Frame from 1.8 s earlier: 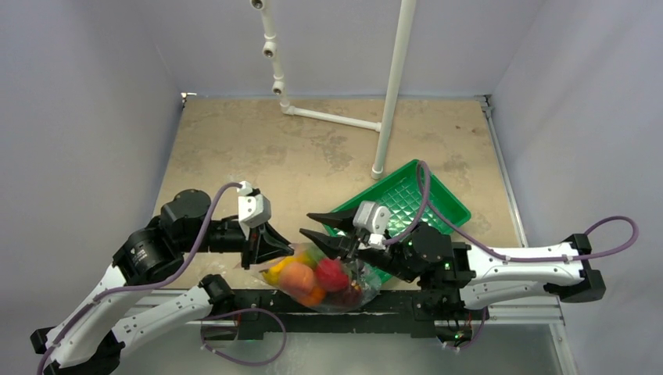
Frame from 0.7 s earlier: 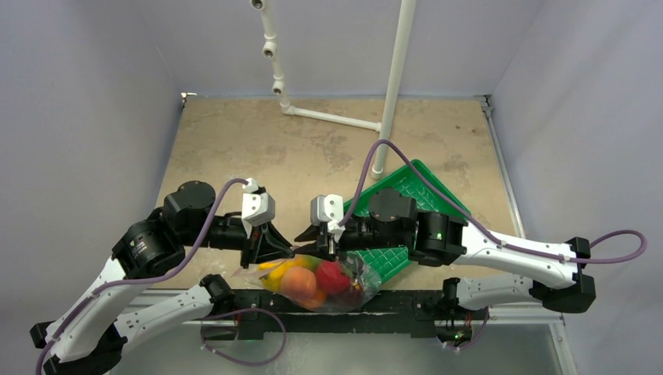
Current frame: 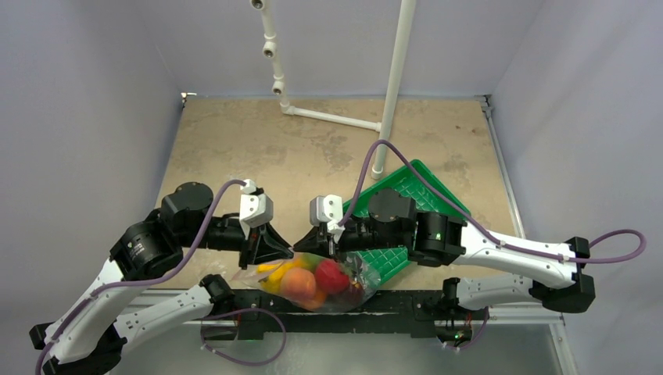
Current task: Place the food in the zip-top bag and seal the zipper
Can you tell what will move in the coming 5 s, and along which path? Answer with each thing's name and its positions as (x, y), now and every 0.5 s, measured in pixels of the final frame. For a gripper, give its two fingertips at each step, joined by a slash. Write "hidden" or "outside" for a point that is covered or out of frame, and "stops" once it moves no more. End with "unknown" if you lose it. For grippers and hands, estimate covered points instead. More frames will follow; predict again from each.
clear zip-top bag filled with toy fruit and vegetables: (316, 279) (315, 277) (313, 276) (306, 278) (302, 279) (302, 280) (302, 282) (317, 279) (325, 278) (317, 278) (310, 278)
robot's right gripper: (294, 248)/(294, 248) (292, 237)/(292, 237) (295, 218)/(295, 218) (309, 211)/(316, 203) (308, 269)/(317, 233) (295, 270)/(300, 232) (285, 274)/(284, 255) (288, 253)/(288, 253) (308, 224)/(308, 224) (297, 252)/(300, 225) (287, 271)/(286, 243)

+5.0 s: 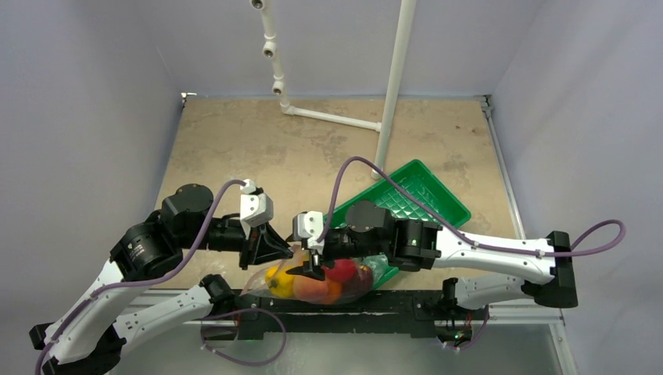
clear zip-top bag filled with toy fruit and vegetables: (310, 278) (317, 276) (331, 273) (334, 262) (331, 248) (309, 241) (287, 260) (275, 271) (278, 277) (283, 271) (295, 258)
robot's left gripper: (293, 253)/(293, 254) (296, 253)/(296, 254) (303, 248)/(303, 249) (301, 245)/(302, 246) (289, 235)/(289, 236) (267, 232)/(268, 233) (259, 240)/(260, 241) (266, 248)/(266, 249) (270, 250)/(270, 251) (270, 249)/(270, 250) (268, 243)/(269, 244)
robot's right gripper: (287, 271)/(286, 244) (289, 256)/(289, 256) (305, 243)/(305, 243) (316, 218)/(316, 218) (326, 203)/(326, 203) (326, 201)/(326, 201) (304, 229)/(315, 207) (288, 239)/(296, 202) (275, 260)/(274, 230) (275, 247)/(275, 247) (291, 225)/(291, 225)

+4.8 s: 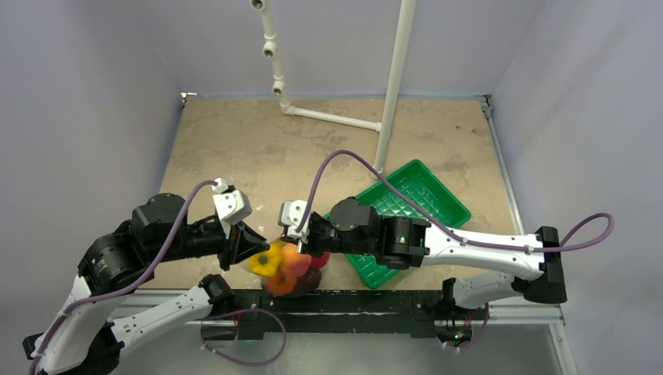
clear zip-top bag filled with toy fruit and vegetables: (288, 265) (303, 251) (301, 252) (301, 256) (302, 259) (303, 258) (304, 256) (289, 221) (275, 183) (285, 189) (296, 199)
robot's left gripper: (269, 245)/(270, 246) (265, 240)/(266, 241) (260, 236)/(261, 237) (260, 224)/(266, 235) (284, 218)/(292, 237) (292, 228)/(299, 243) (298, 236)/(298, 236) (279, 201)/(279, 201) (262, 162)/(262, 162) (281, 200)/(281, 200) (308, 220)/(309, 221)
robot's right gripper: (281, 236)/(281, 236) (302, 216)/(302, 216) (303, 219)/(303, 219) (303, 225)/(303, 225) (300, 237)/(300, 237) (302, 238)/(302, 238) (303, 237)/(303, 237) (315, 217)/(333, 192) (328, 203)/(350, 183) (327, 215)/(348, 197) (328, 218)/(351, 206)

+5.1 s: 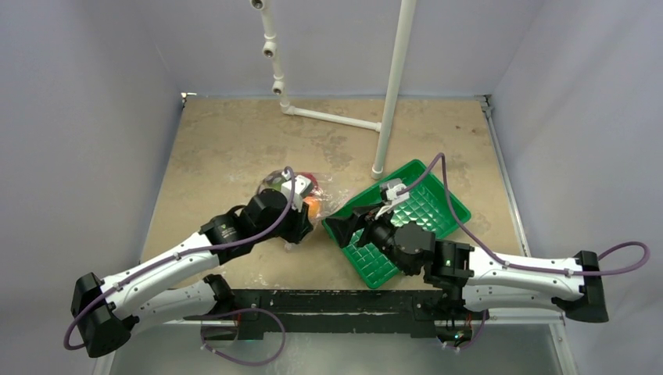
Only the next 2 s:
clear zip-top bag filled with toy fruit and vegetables: (298, 202) (305, 235) stops
robot's left gripper: (309, 224)/(313, 226) (301, 224)/(325, 235) (284, 201)/(314, 211) (247, 190)/(281, 194) (244, 193)/(278, 196)
robot's right gripper: (327, 219)/(349, 208) (324, 227)/(350, 224) (328, 216)/(358, 221) (358, 201)/(389, 210) (378, 184)/(407, 189)

